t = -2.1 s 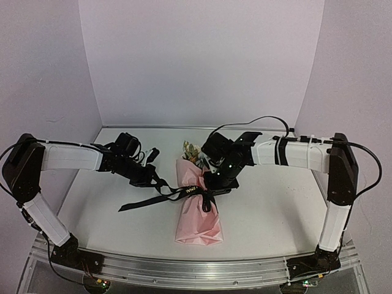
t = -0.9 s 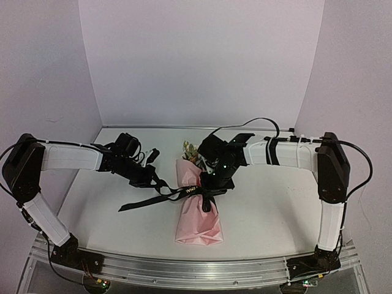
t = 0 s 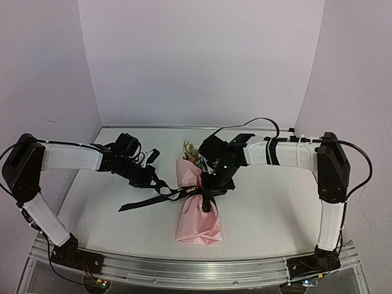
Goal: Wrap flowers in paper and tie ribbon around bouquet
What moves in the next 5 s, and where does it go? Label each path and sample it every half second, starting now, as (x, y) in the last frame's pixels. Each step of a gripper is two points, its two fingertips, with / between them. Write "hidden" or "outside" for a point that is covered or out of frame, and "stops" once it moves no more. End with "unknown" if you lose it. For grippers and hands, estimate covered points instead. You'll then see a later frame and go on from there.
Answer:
black lettered ribbon: (175, 195) (175, 195) (177, 196) (177, 197) (174, 198) (174, 198) (174, 198) (174, 198) (176, 198) (179, 198) (183, 199)
left gripper: (167, 184)/(165, 186) (167, 184)/(165, 186) (164, 183)/(162, 186) (164, 186)/(162, 188) (161, 189)/(159, 191) (162, 189)/(160, 191) (162, 189)/(160, 191) (162, 189)/(160, 191) (162, 189)/(160, 191) (159, 190)/(157, 192) (158, 190)/(156, 193)
right gripper: (202, 190)/(205, 195) (203, 193)/(205, 195) (206, 195)/(208, 197) (211, 194)/(213, 197) (216, 196)/(219, 200) (200, 195)/(205, 201) (200, 195)/(204, 201) (200, 196)/(203, 200) (206, 197)/(208, 200) (218, 197)/(219, 200) (228, 198)/(230, 201)

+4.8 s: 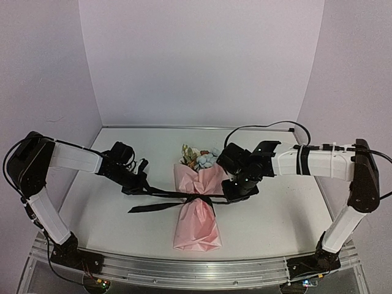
pink-wrapped flower bouquet: (198, 200) (201, 200) (199, 200) (198, 200) (197, 200) (198, 200) (200, 197) (201, 196) (201, 196) (203, 197) (211, 198)
black lettered ribbon: (181, 198) (185, 200) (184, 200) (183, 201) (183, 201) (185, 200) (190, 198) (193, 198) (195, 198) (197, 199) (207, 199)
left gripper: (157, 190)/(156, 193) (158, 190)/(157, 192) (158, 190)/(157, 192) (158, 190)/(156, 193) (157, 190)/(156, 193) (158, 189)/(157, 191) (159, 188)/(157, 191) (159, 190)/(157, 193) (159, 192)/(157, 195) (155, 190)/(153, 192) (147, 175)/(146, 178)
right gripper: (225, 197)/(227, 200) (233, 199)/(235, 202) (229, 203)/(231, 206) (220, 203)/(223, 206) (213, 203)/(216, 206) (224, 201)/(227, 205) (237, 198)/(239, 202) (242, 197)/(244, 201) (245, 196)/(247, 200) (248, 196)/(250, 200) (253, 195)/(257, 200)

